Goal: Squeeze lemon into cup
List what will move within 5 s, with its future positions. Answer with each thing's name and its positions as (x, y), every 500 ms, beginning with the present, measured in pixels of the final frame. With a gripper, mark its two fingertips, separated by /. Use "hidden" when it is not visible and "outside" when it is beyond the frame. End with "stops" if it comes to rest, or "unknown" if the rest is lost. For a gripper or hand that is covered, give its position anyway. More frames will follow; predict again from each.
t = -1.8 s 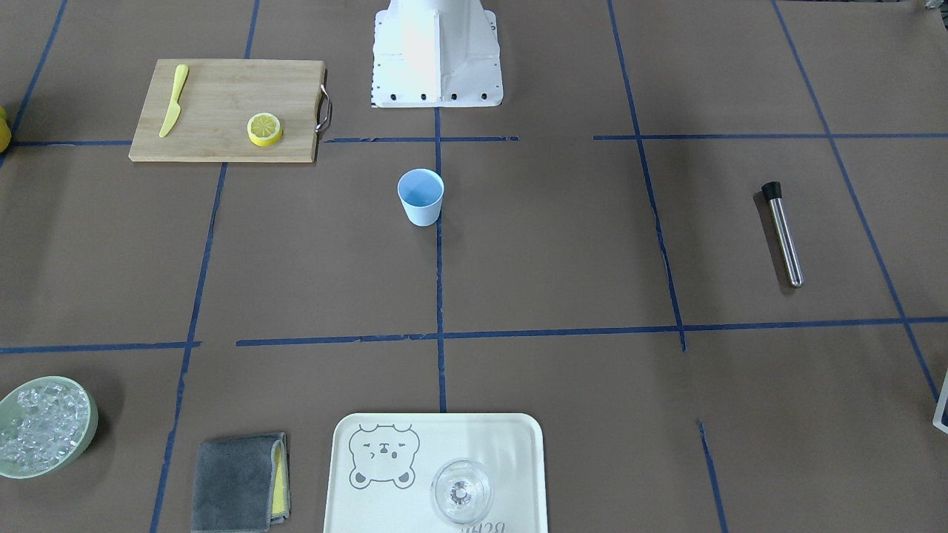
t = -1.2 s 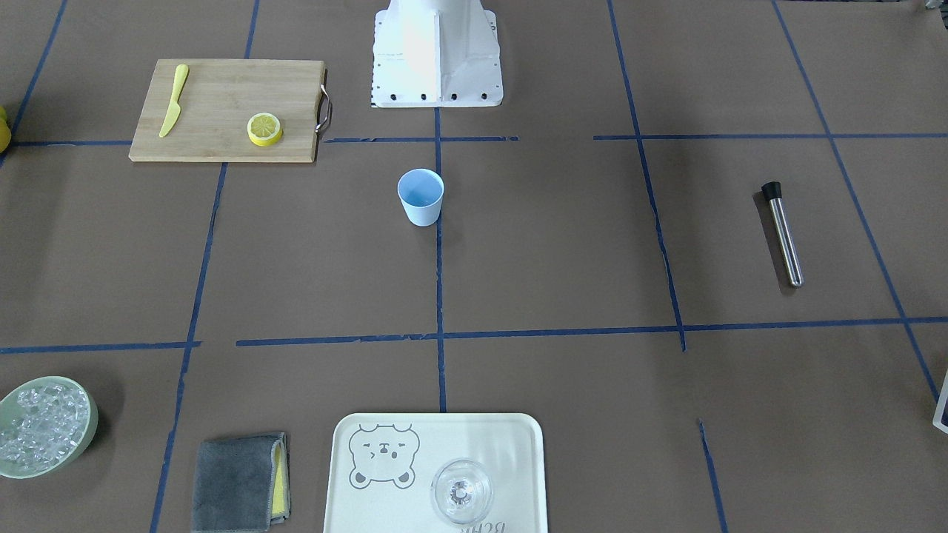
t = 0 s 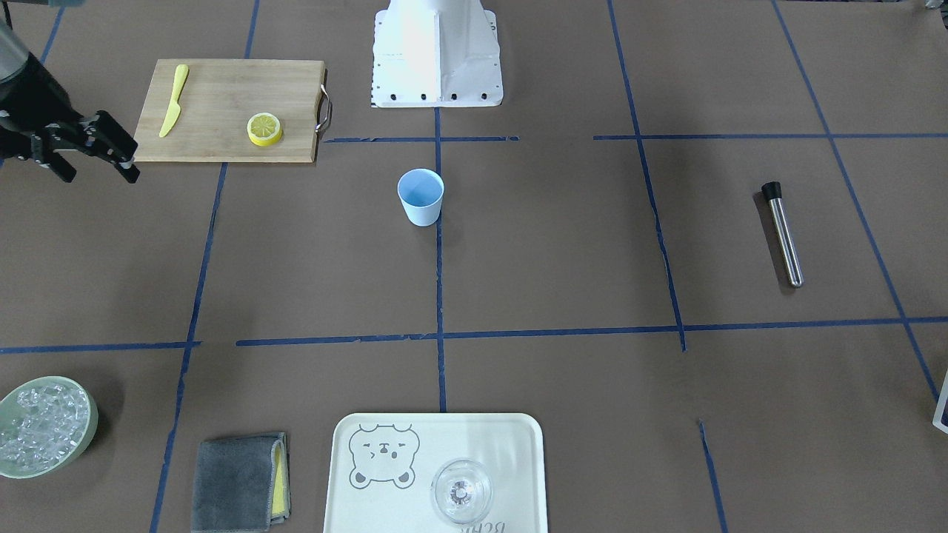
lemon slice: (264, 126) (264, 126) (264, 126) (264, 126) (264, 126) (264, 126) (264, 126) (265, 126) (265, 124) (261, 115) (255, 105)
robot's right gripper: (133, 178)/(73, 178) (246, 148)/(194, 145) (278, 133)/(229, 130) (284, 132)/(236, 130) (287, 133)/(241, 131) (290, 132)/(245, 131) (288, 133)/(248, 131) (286, 133)/(250, 132) (283, 134)/(253, 132) (280, 129)/(257, 129) (270, 117)/(258, 117)

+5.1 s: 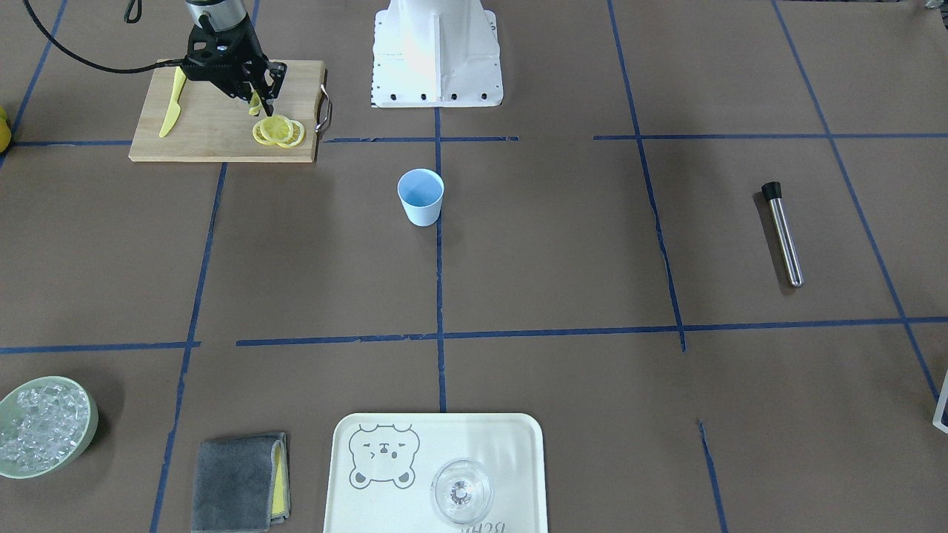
lemon slice: (255, 104) (301, 122) (348, 140) (395, 158) (404, 168) (413, 177) (418, 186) (419, 192) stops
robot's left gripper: outside outside outside outside outside outside outside outside outside/(945, 210) (904, 218)/(850, 214) (841, 231)/(791, 230)
robot's right gripper: (269, 114)/(258, 113) (269, 103)/(257, 103) (322, 116)/(310, 116) (404, 170)/(393, 169) (439, 197)/(426, 196) (431, 193)/(417, 191) (429, 183)/(412, 180) (441, 180)/(400, 172) (377, 171)/(320, 163) (250, 188)/(184, 187) (118, 198)/(51, 204)

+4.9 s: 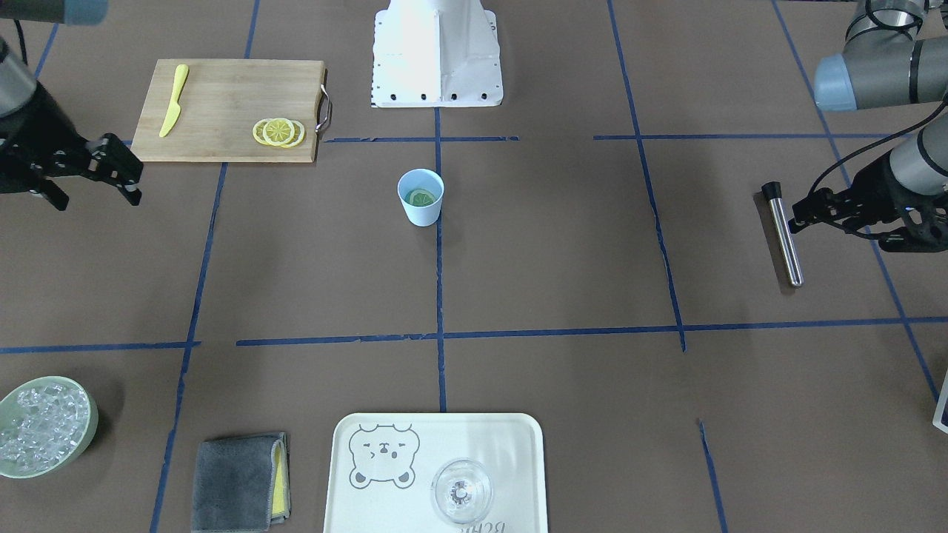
steel muddler with black tip: (782, 234) (782, 234) (782, 234) (782, 234) (781, 234) (779, 234) (750, 219) (713, 200) (676, 182) (601, 166) (514, 151)
robot's left gripper: (843, 229)/(792, 228) (839, 243)/(791, 243) (823, 249)/(777, 248) (813, 246)/(769, 244) (802, 247)/(772, 246) (789, 248)/(775, 247) (767, 236)/(753, 232) (741, 212)/(723, 204) (695, 200)/(674, 189) (626, 170)/(606, 155) (529, 163)/(510, 151)
robot's right gripper: (137, 199)/(69, 204) (33, 192)/outside (15, 191)/outside (11, 189)/outside (9, 189)/outside (7, 189)/outside (2, 188)/outside outside outside outside outside

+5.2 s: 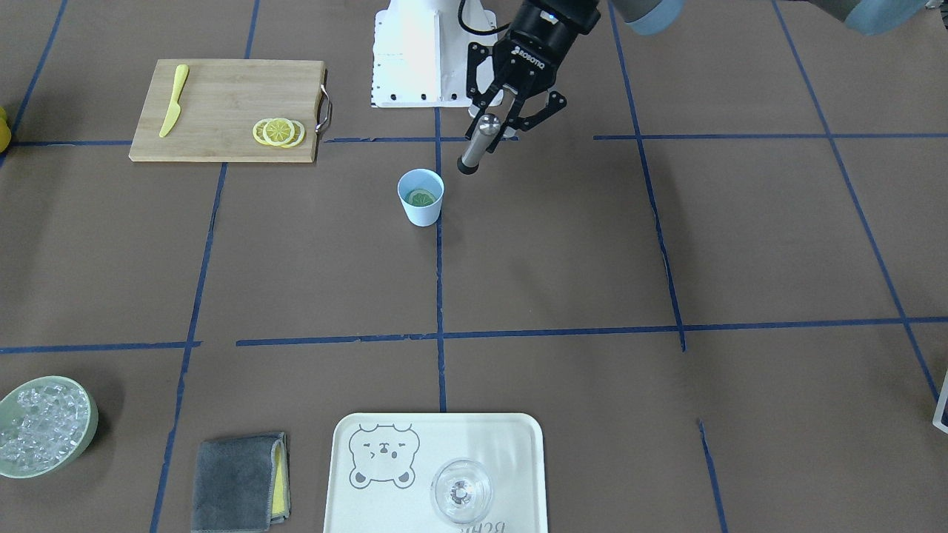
steel muddler with black tip: (478, 145) (440, 159) (424, 168) (423, 173) (421, 179) (440, 181) (470, 181) (547, 186) (641, 195) (702, 210) (741, 221)
robot's left gripper: (489, 155)/(470, 144) (438, 165)/(421, 155) (429, 183)/(412, 174) (427, 192)/(411, 184) (428, 197)/(412, 189) (421, 173)/(405, 163) (461, 187)/(444, 176) (541, 203)/(524, 195) (651, 208)/(635, 206) (717, 221)/(702, 223) (756, 236)/(740, 236)

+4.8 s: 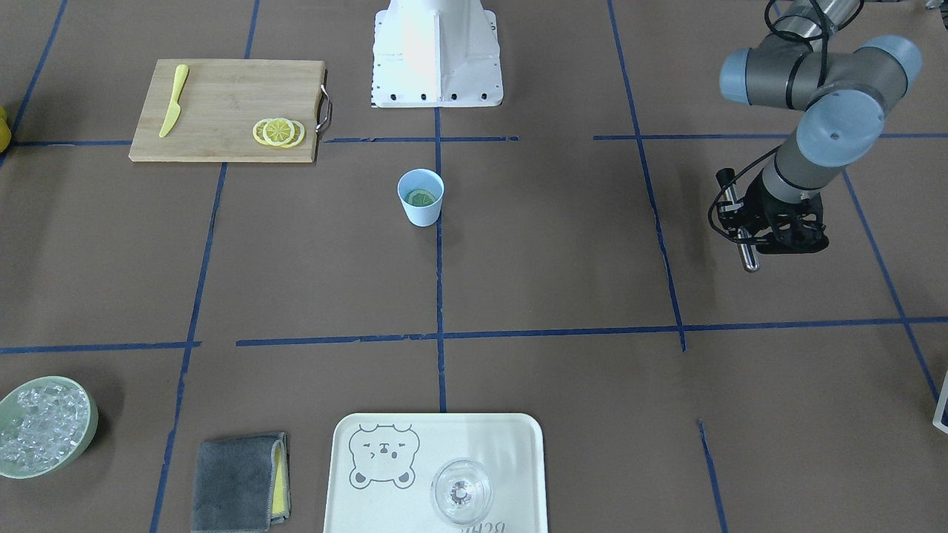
steel muddler with black tip: (738, 219) (746, 224) (754, 229) stops
robot's left gripper: (745, 232)/(730, 232) (765, 238)/(750, 239) (783, 239)/(748, 242) (783, 250)/(732, 260) (876, 274)/(815, 271) outside/(928, 243) outside outside stops

